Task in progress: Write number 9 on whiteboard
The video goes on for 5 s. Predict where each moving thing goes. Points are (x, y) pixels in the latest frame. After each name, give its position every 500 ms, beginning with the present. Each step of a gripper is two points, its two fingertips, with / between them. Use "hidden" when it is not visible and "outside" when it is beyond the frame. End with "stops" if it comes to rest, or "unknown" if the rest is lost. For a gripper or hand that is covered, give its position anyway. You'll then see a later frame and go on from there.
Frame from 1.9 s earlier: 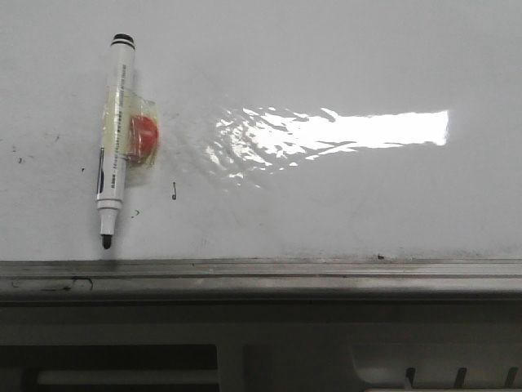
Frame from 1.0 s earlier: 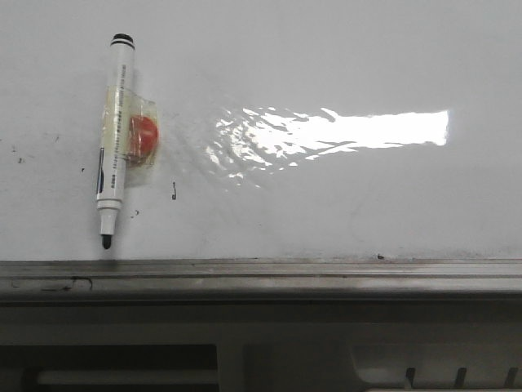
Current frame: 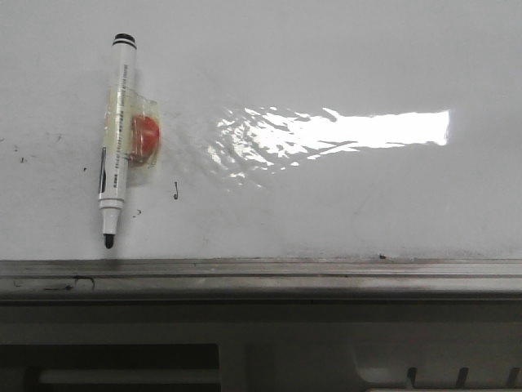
white marker with taped red magnet: (118, 140) (118, 140) (118, 140) (134, 133) (172, 115) (210, 96) (212, 90) (230, 20) hidden hidden hidden
left gripper: outside outside (102, 154)/(51, 180) (163, 192)/(113, 199) (174, 234)/(147, 210) (186, 276)/(181, 220) (189, 260)/(183, 206) (175, 61)/(139, 72) outside outside outside
right gripper: outside outside outside outside outside (406, 3)/(440, 0) (144, 82)/(216, 61) (200, 2)/(249, 0) outside outside outside

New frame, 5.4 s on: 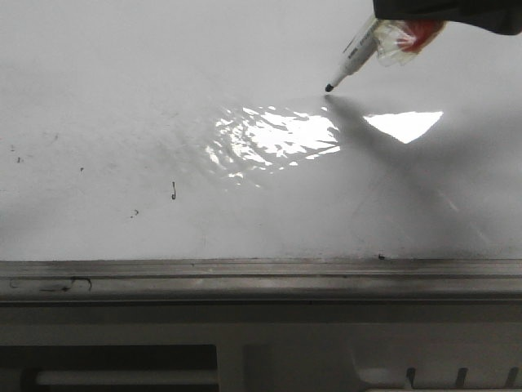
white marker with taped red magnet: (393, 18) (369, 38) (359, 34) (376, 22) (382, 143) (373, 2) (403, 36) (402, 38) (388, 45) (375, 59) (299, 74)
left gripper: outside outside outside outside outside outside (277, 137)/(232, 139) (336, 174)/(279, 169) (382, 220)/(320, 198) (381, 245)/(326, 209) (321, 257)/(268, 229)
right gripper: (377, 7)/(412, 4) (348, 25)/(388, 23) (338, 23)/(378, 21) (353, 11)/(393, 8) (349, 155)/(396, 135) outside (377, 39)/(432, 20) (365, 36)/(423, 17) (345, 47)/(408, 24) (330, 69)/(396, 41) outside

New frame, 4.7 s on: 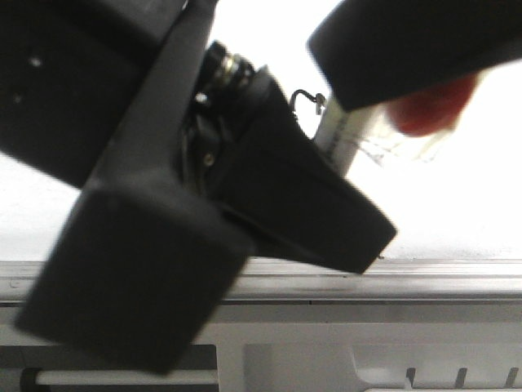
white marker with taped red magnet: (372, 62) (250, 82) (150, 78) (191, 72) (200, 54) (171, 9) (176, 22) (206, 45) (212, 61) (206, 67) (205, 66)
left gripper: (380, 250)/(326, 212) (282, 261)/(228, 241) (190, 195)/(133, 186) (225, 172)/(174, 169) (232, 154)/(184, 152) (196, 118)/(146, 115) (204, 130)/(156, 126) (241, 144)/(196, 145) (246, 158)/(201, 159) (240, 163)/(195, 165) (242, 162)/(197, 166)

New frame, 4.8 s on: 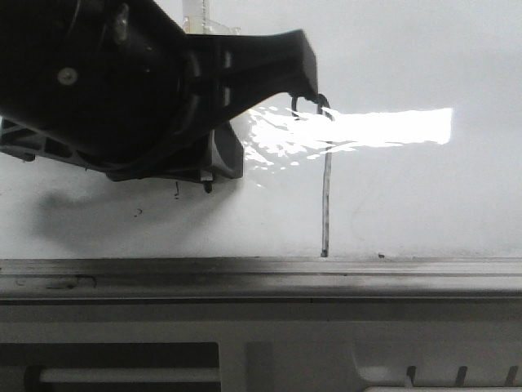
white marker with taped red magnet: (205, 68) (205, 63) (220, 105) (232, 122) stops
left gripper: (241, 163)/(196, 167) (243, 160)/(198, 164) (254, 158)/(204, 165) (288, 144)/(200, 162) (274, 132)/(167, 147) outside outside outside outside outside outside

